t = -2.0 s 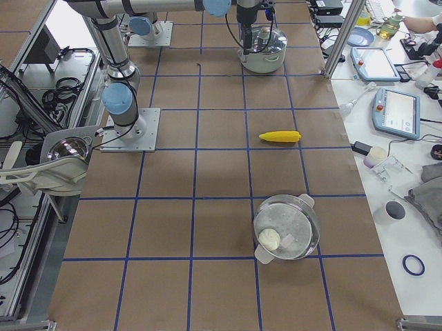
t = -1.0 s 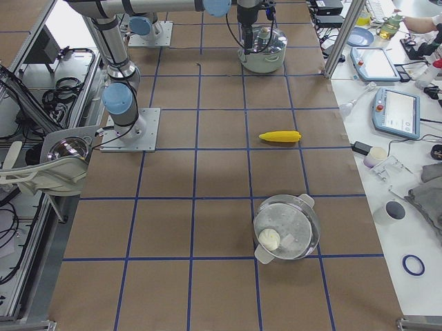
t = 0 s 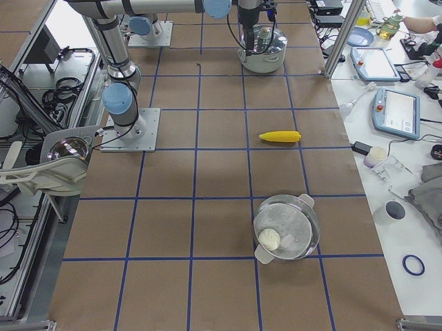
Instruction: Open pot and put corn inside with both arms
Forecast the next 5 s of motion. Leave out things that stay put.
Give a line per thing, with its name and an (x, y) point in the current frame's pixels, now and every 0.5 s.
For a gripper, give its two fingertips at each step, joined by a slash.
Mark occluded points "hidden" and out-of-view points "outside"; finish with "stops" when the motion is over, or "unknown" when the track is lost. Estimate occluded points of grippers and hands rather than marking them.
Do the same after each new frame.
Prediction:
yellow corn cob: (280, 137) (280, 137) (280, 137) (280, 137) (280, 137) (280, 137) (280, 137) (280, 119) (280, 95) (275, 62) (269, 29)
glass pot lid: (264, 38) (264, 38) (264, 38) (264, 38) (265, 37) (266, 35) (267, 33) (262, 17) (256, 8) (248, 15) (241, 23)
right gripper: (249, 55)/(249, 51) (254, 65)/(254, 60) (264, 86)/(264, 81) (278, 117)/(278, 111) (285, 133)/(284, 127) (286, 138)/(286, 131) (287, 143)/(287, 135) (286, 125)/(286, 117) (286, 100)/(285, 94) (280, 67)/(279, 61) (274, 33)/(273, 28)
left gripper: outside outside outside (273, 33)/(272, 28) (273, 32)/(272, 27) (272, 30)/(272, 26) (272, 28)/(271, 24) outside (258, 2)/(257, 0) (250, 10)/(250, 8) (242, 19)/(242, 15)

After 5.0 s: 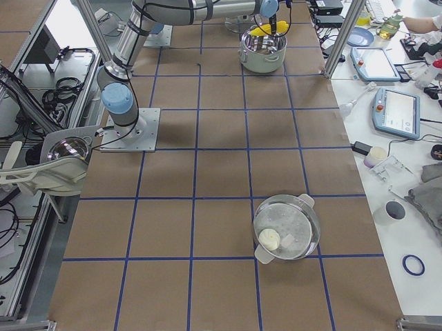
yellow corn cob: (269, 29) (263, 33) (261, 38) (263, 42) (265, 46) stops
right gripper: (274, 33)/(273, 28) (267, 37)/(267, 32) (265, 40)/(264, 35) (266, 42)/(265, 37) (266, 44)/(266, 39) (263, 47)/(262, 42) (257, 50)/(257, 45) (252, 53)/(251, 48) (250, 52)/(249, 48) (248, 51)/(248, 47) (247, 50)/(247, 46)

